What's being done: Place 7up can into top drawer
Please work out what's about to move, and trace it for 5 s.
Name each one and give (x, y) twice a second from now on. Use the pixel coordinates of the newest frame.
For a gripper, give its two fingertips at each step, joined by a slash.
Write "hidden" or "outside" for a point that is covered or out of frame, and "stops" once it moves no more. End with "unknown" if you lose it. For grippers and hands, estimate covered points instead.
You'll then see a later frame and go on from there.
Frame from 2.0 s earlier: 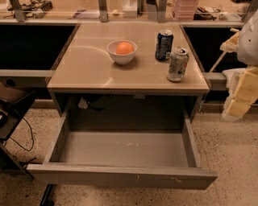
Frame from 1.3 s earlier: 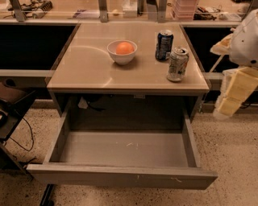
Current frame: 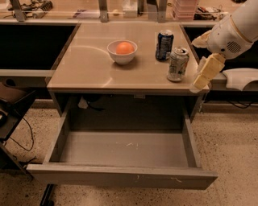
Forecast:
silver 7up can: (178, 64) (178, 64) (178, 64) (178, 64) (178, 64) (178, 64) (178, 64) (178, 64) (189, 64) (206, 64) (223, 63)
robot gripper: (193, 90)/(193, 43) (186, 81)/(188, 39) (183, 74)/(189, 33) (181, 76)/(186, 41) (178, 77)/(183, 48) (177, 76)/(181, 50) (173, 72)/(178, 56) (174, 70)/(178, 56) (185, 72)/(188, 56) (200, 74)/(204, 55) (215, 76)/(220, 54)

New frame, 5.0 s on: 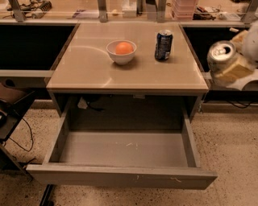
silver 7up can: (223, 63) (229, 80) (218, 101) (205, 122) (201, 124) (177, 134) (169, 142) (166, 140) (160, 138) (157, 137) (157, 137)
robot gripper: (215, 76)/(220, 54) (221, 93)/(225, 70) (210, 112)/(215, 92) (198, 131)/(203, 113) (193, 134)/(199, 115) (171, 141)/(176, 126) (163, 147)/(168, 134) (160, 145)/(166, 132) (154, 142)/(160, 130) (151, 141)/(157, 130) (151, 141)/(157, 130)

